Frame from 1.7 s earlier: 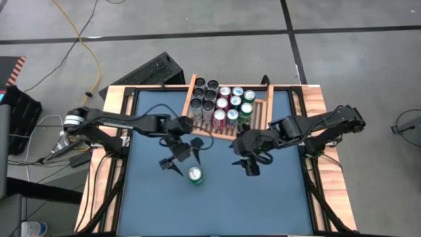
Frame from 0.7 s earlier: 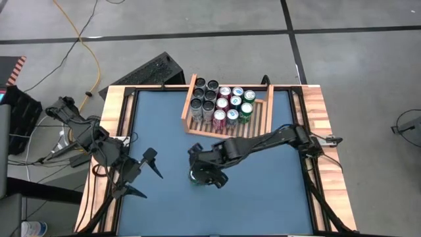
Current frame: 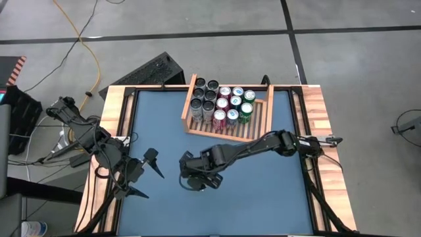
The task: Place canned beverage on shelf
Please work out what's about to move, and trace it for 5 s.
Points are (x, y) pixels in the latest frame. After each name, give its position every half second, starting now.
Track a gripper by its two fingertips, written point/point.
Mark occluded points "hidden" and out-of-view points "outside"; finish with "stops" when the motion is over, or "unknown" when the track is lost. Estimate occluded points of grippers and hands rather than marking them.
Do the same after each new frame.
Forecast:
robot's right gripper: (199, 178)/(189, 170) (198, 176)/(189, 166) (202, 177)/(192, 165) (203, 178)/(191, 166) (200, 180)/(187, 169) (200, 180)/(188, 171) (201, 181)/(189, 171) (200, 178)/(193, 168) (204, 159)/(205, 147) (227, 142)/(234, 131) (239, 130)/(249, 123)

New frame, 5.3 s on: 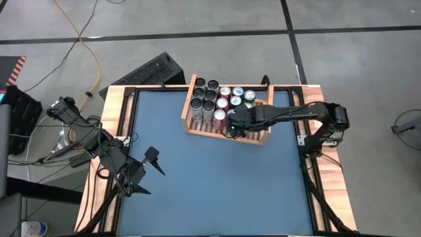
green beverage can: (239, 115) (238, 115) (237, 115) (236, 116) (236, 116) (236, 117) (236, 116) (244, 121) stops
robot's right gripper: (240, 125)/(250, 118) (241, 125)/(250, 118) (239, 124)/(248, 117) (239, 122)/(247, 115) (239, 123)/(249, 115) (239, 125)/(250, 115) (239, 122)/(250, 111) (246, 132)/(251, 127) (247, 132)/(248, 131) (248, 130)/(248, 130) (248, 127)/(248, 127)

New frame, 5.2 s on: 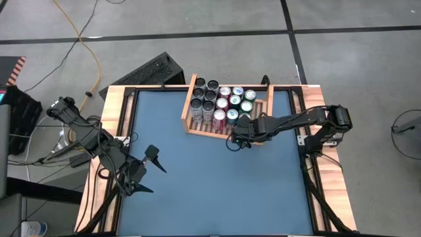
robot's left gripper: (166, 173)/(154, 192) (169, 172)/(157, 192) (170, 170)/(159, 189) (153, 152)/(139, 175) (130, 123)/(118, 145) (139, 131)/(129, 150) (150, 137)/(141, 154) (161, 145)/(152, 160) (162, 143)/(157, 158) (163, 149)/(157, 164) (164, 146)/(159, 161)
robot's right gripper: (248, 127)/(248, 127) (237, 131)/(237, 131) (234, 156)/(234, 156) (242, 162)/(242, 162) (270, 137)/(270, 137) (273, 140)/(273, 140) (282, 138)/(282, 138) (284, 137)/(284, 137) (274, 144)/(274, 144) (267, 147)/(267, 147) (267, 148)/(267, 148)

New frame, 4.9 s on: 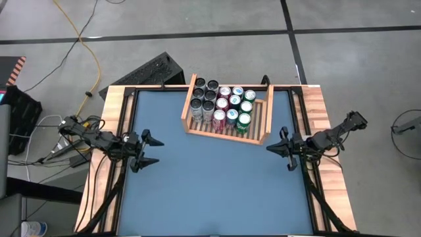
robot's left gripper: (164, 146)/(159, 161) (162, 157)/(153, 174) stops

